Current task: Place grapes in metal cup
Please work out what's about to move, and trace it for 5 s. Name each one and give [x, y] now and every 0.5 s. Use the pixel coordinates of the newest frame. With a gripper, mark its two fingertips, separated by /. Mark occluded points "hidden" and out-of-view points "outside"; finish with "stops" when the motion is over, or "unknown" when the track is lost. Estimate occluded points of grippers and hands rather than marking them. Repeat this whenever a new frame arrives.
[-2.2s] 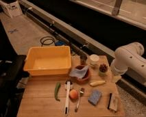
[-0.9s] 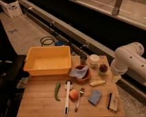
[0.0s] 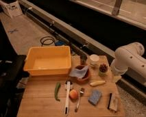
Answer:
robot's right gripper: [113, 83]/[110, 69] [115, 74]/[112, 61] [113, 69]/[111, 57] [113, 69]/[112, 57] [112, 72]/[112, 61] [108, 73]/[108, 63] [105, 73]/[106, 62] [102, 72]/[102, 62] [101, 69]/[101, 65] [102, 68]/[102, 67] [103, 66]/[103, 65]

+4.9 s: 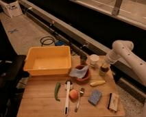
bunch of dark red grapes: [104, 68] [105, 64] [107, 58] [102, 49] [91, 49] [88, 50] [87, 51] [85, 52] [83, 53] [81, 55] [82, 55]
robot's right gripper: [103, 66]/[103, 65] [105, 61]/[105, 60] [106, 54]/[106, 53] [100, 45]/[100, 45] [90, 45]/[90, 44] [86, 47]/[86, 46] [86, 47]/[85, 46] [83, 46]/[83, 45] [80, 48]/[80, 47] [79, 50]/[79, 49] [81, 51]/[81, 51]

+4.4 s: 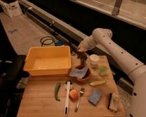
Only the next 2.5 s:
bunch of dark red grapes: [81, 54] [82, 55] [82, 56] [83, 57] [83, 57] [83, 58]
robot's right gripper: [79, 50]/[79, 49] [80, 51]/[80, 50] [81, 52]/[81, 51] [83, 52]/[83, 51] [83, 56]/[83, 49] [83, 60]/[84, 47]

